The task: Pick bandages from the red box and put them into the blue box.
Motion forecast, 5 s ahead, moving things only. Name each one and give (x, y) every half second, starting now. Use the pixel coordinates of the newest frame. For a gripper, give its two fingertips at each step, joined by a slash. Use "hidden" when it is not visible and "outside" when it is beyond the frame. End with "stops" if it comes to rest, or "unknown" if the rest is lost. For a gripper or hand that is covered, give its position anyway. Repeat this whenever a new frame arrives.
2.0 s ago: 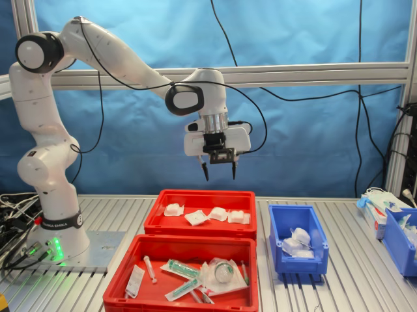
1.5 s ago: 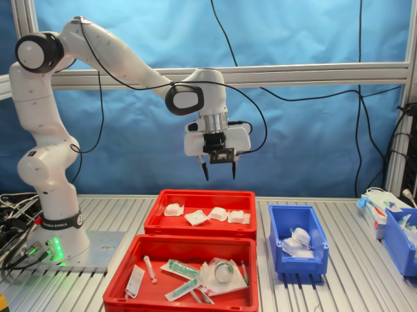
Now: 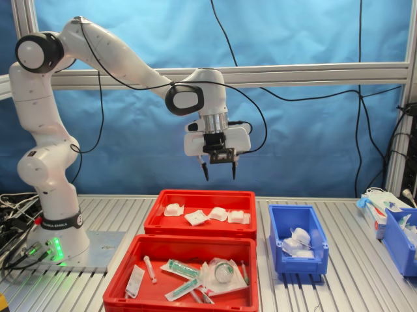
gripper: (208, 177)/(234, 176) (208, 177)/(234, 176) (208, 177)/(234, 176) (208, 177)/(234, 176) (208, 177)/(234, 176) (208, 176)/(234, 174) (207, 174)/(231, 172) (194, 183)/(217, 182) (187, 197)/(209, 195) (185, 212)/(206, 211) (185, 217)/(206, 215)

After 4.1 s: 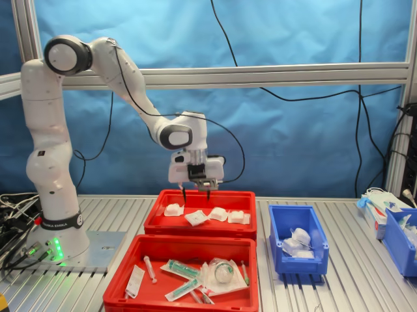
white packaged bandage: (197, 218) (197, 218) (197, 218) (197, 218) (198, 218) (199, 219) (200, 219) (201, 218) (204, 216) (216, 204) (233, 186)
gripper: (186, 200)/(208, 198) (184, 215)/(205, 213) (186, 216)/(207, 215) (188, 213)/(208, 211) (186, 220)/(206, 218) (188, 221)/(208, 220) (193, 221)/(205, 221) (196, 222)/(201, 221) (201, 222)/(204, 221) (211, 208)/(214, 208) (230, 187)/(233, 187)

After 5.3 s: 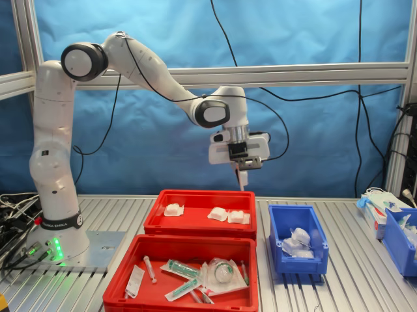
white packaged bandage: (243, 178) (266, 175) (288, 171) (300, 184) (308, 191) (307, 190) (301, 214) (293, 248) stops
gripper: (240, 182)/(243, 182) (264, 168)/(267, 168) (286, 175)/(290, 174) (302, 191)/(305, 190) (305, 193)/(308, 192) (304, 192)/(307, 191) (301, 192)/(308, 190) (296, 194)/(314, 188) (292, 192)/(317, 184) (290, 170)/(313, 160) (270, 162)/(292, 152)

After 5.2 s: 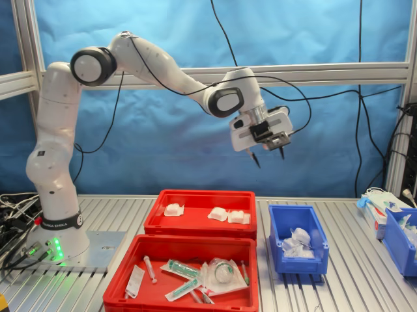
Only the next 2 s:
gripper: (262, 164)/(284, 155) (232, 169)/(257, 166) (219, 176)/(244, 175) (216, 179)/(242, 179) (216, 179)/(242, 179)

